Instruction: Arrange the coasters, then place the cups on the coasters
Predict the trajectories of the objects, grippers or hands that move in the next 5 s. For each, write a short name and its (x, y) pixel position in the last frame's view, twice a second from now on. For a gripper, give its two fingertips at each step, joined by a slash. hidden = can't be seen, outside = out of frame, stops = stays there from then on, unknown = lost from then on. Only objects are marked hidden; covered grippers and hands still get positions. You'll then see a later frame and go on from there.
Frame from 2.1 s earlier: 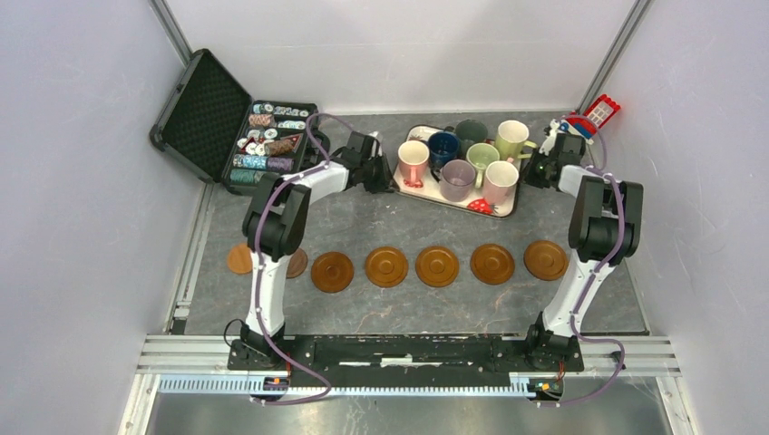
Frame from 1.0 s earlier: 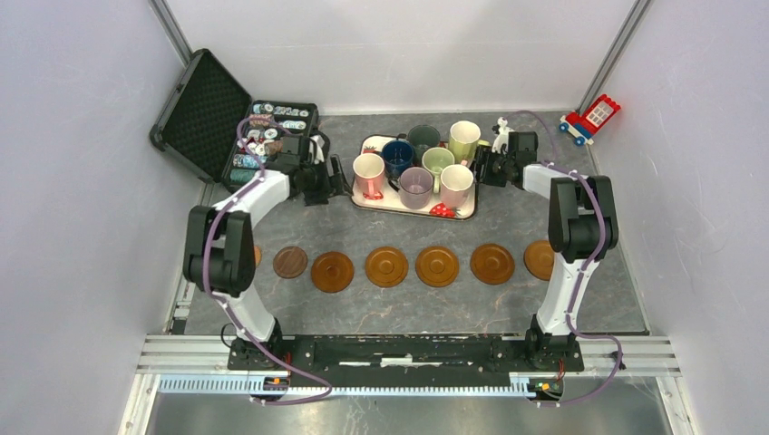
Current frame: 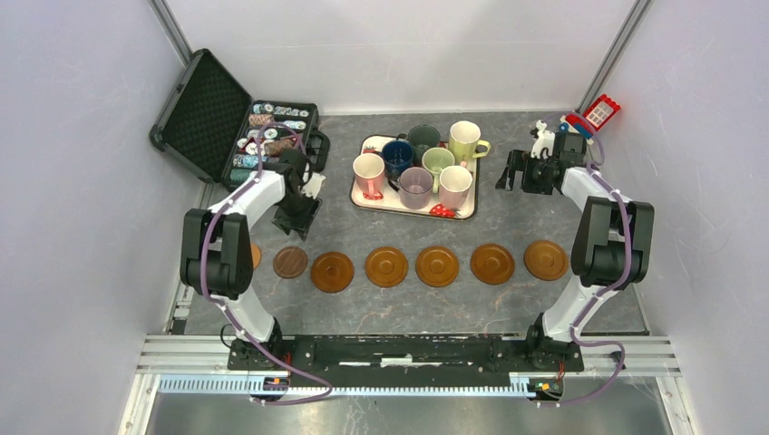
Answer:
robot's left gripper: (289, 232)/(303, 238) (287, 244)/(300, 249) (284, 250)/(296, 256) (299, 235)/(312, 241) (289, 248)/(301, 255) (284, 253)/(297, 260) (252, 230)/(267, 234) (239, 233)/(254, 236) (235, 246)/(248, 249) (231, 227)/(254, 232) (273, 151)/(303, 162)
robot's right gripper: (497, 186)/(523, 188) (497, 186)/(524, 188) (497, 186)/(524, 188) (497, 186)/(523, 188) (497, 186)/(523, 188) (496, 187)/(523, 189) (496, 185)/(522, 186) (496, 185)/(522, 187) (496, 185)/(522, 187) (498, 181)/(525, 181) (519, 145)/(552, 134)

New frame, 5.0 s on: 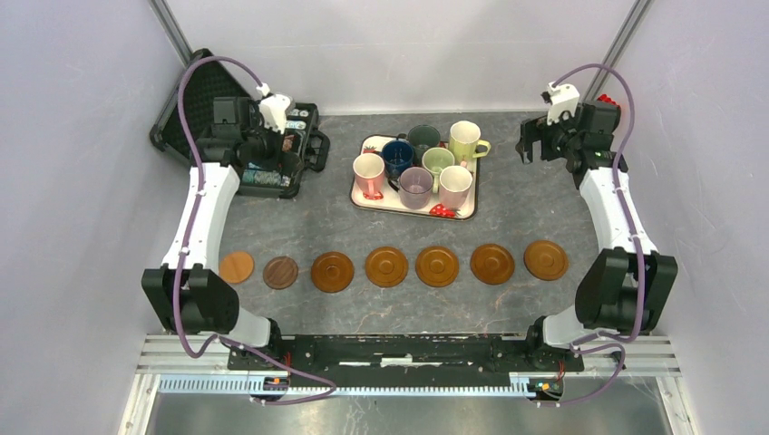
salmon pink mug: (369, 174) (369, 174) (369, 174) (369, 174) (296, 188) (241, 215) (229, 240) (231, 250) (232, 253) stops
robot's left gripper: (271, 152)/(302, 164) (342, 175)/(371, 183) (358, 189)/(382, 191) (365, 187)/(369, 187) (313, 189)/(317, 189) (226, 230)/(231, 230) (218, 256)/(223, 256) (221, 264)/(225, 264) (219, 265)/(223, 265) (218, 269)/(226, 270) (206, 273)/(239, 278)
robot's right gripper: (518, 147)/(550, 135) (518, 159)/(550, 149) (518, 163)/(550, 154) (518, 167)/(549, 158) (516, 167)/(547, 158) (504, 171)/(534, 160) (498, 173)/(527, 159) stops

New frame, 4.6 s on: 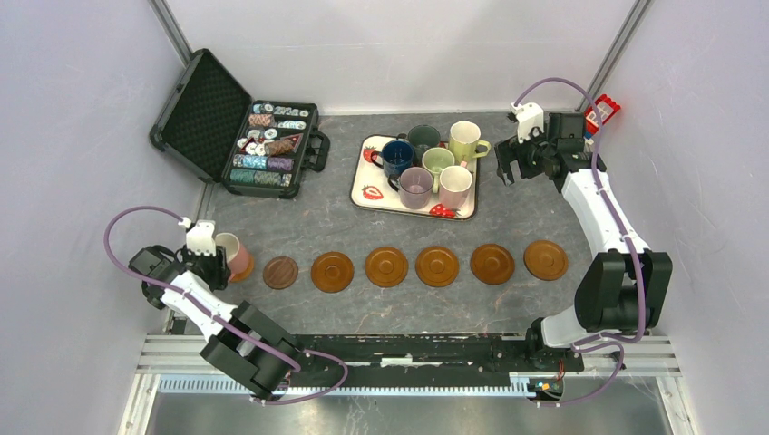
dark blue mug: (398, 157) (398, 157) (398, 157) (398, 157) (398, 157) (398, 157) (395, 159) (377, 164) (334, 184) (311, 215) (288, 245)
robot's left gripper: (213, 271)/(229, 272) (201, 268)/(234, 274) (230, 214)/(260, 225) (320, 156)/(338, 176) (357, 145)/(367, 167) (376, 156)/(379, 173) (380, 161)/(381, 165) (361, 178)/(363, 180) (302, 196)/(307, 197) (264, 239)/(269, 240) (264, 266)/(269, 268)
robot's right gripper: (498, 172)/(528, 157) (499, 171)/(528, 156) (496, 173)/(526, 158) (494, 189)/(522, 173) (494, 193)/(522, 177) stops

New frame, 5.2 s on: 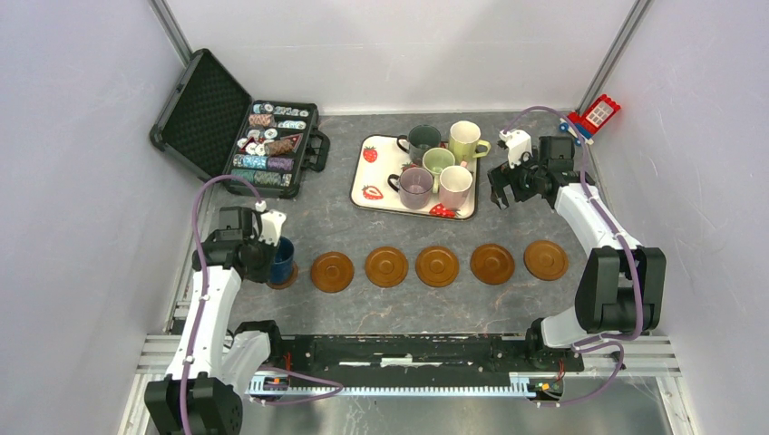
purple mug: (415, 187) (415, 187) (415, 187) (415, 187) (415, 187) (415, 187) (415, 187) (415, 187) (416, 187) (412, 188) (382, 185)
robot's left gripper: (262, 272)/(267, 274) (263, 272)/(268, 274) (255, 275)/(270, 283) (253, 284)/(272, 296) (259, 285)/(276, 298) (245, 245)/(273, 264) (312, 183)/(331, 205) (384, 162)/(390, 188) (400, 178)/(399, 194) (394, 191)/(395, 194) (366, 198)/(369, 199)
robot's right gripper: (492, 198)/(518, 181) (492, 198)/(518, 182) (492, 198)/(519, 182) (492, 198)/(519, 182) (492, 198)/(519, 182) (490, 196)/(516, 179) (480, 193)/(500, 172) (485, 194)/(506, 174) (496, 196)/(519, 177) stops

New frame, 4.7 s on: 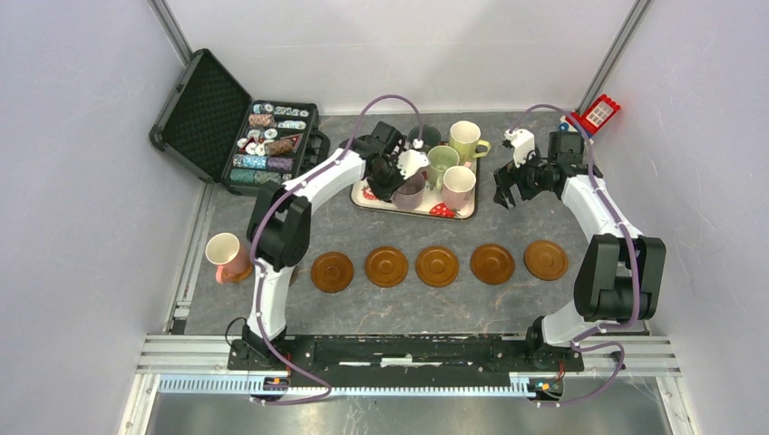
purple mug: (406, 190) (362, 182) (334, 228) (329, 251) (328, 261) stops
robot's left gripper: (387, 194)/(388, 197) (358, 198)/(361, 200) (322, 245)/(325, 246) (318, 271)/(322, 271) (318, 280)/(321, 280) (317, 280)/(326, 280) (320, 284)/(337, 284) (317, 283)/(347, 284) (320, 241)/(350, 253) (342, 210)/(363, 221) (338, 197)/(358, 204)
robot's right gripper: (495, 198)/(518, 181) (495, 198)/(519, 181) (496, 199)/(520, 181) (499, 199)/(525, 181) (500, 204)/(526, 187) (501, 206)/(526, 188) (501, 209)/(527, 191) (501, 210)/(526, 191) (496, 201)/(514, 174) (490, 182)/(483, 151) (479, 184)/(465, 157)

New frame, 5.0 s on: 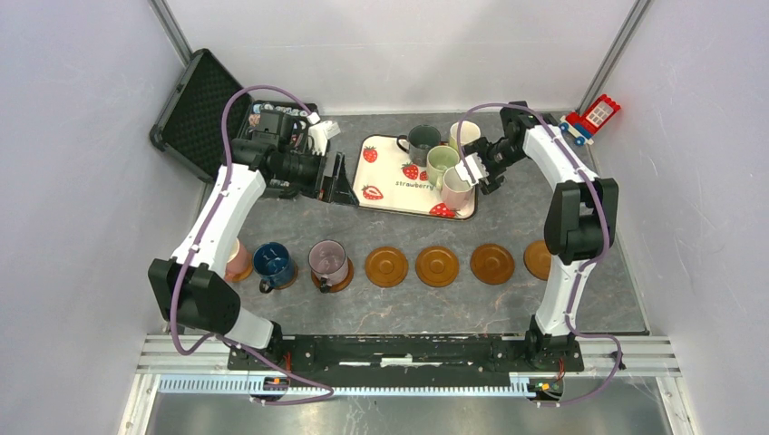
pale pink mug: (458, 186) (458, 187) (459, 188) (462, 188) (462, 190) (443, 198) (419, 226) (396, 254) (393, 255) (390, 256) (386, 258)
robot's left gripper: (338, 197)/(358, 203) (339, 194)/(359, 199) (338, 193)/(359, 197) (337, 191)/(357, 195) (331, 187)/(352, 190) (315, 186)/(340, 187) (302, 191)/(330, 191) (298, 197)/(326, 194) (294, 200)/(322, 198) (294, 208)/(322, 204) (294, 209)/(321, 205)
robot's right gripper: (478, 185)/(464, 160) (477, 184)/(468, 167) (475, 190)/(470, 175) (476, 194)/(476, 189) (484, 193)/(487, 190) (452, 217)/(457, 214) (423, 248)/(427, 245) (407, 270)/(412, 268) (404, 270)/(408, 267) (402, 270)/(406, 268) (395, 274)/(405, 269)

